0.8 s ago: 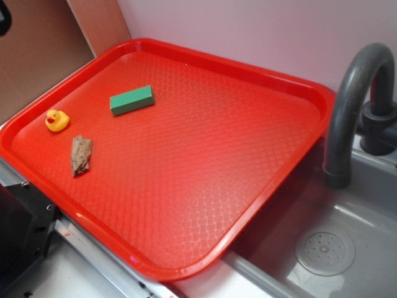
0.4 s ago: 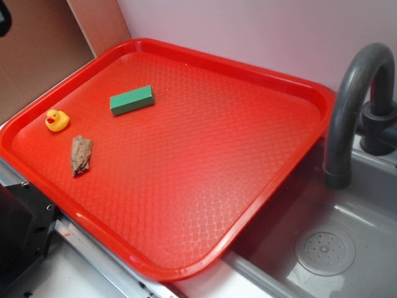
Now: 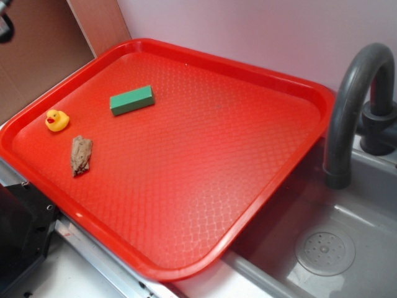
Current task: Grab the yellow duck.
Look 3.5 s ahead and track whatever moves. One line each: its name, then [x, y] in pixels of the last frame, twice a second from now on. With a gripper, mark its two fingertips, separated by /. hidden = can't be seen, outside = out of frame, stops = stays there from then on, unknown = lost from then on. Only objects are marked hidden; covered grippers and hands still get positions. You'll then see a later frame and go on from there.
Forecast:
yellow rubber duck: [57, 121] [57, 121] [57, 121] [57, 121] [57, 122] [56, 94] [54, 66] [53, 44]
robot's right gripper: outside/[7, 38] [1, 59]/[32, 67] [31, 86]/[61, 101] [40, 94]/[70, 110] [40, 105]/[68, 119] [46, 109]/[65, 118] [41, 85]/[61, 92] [65, 38]/[87, 38]

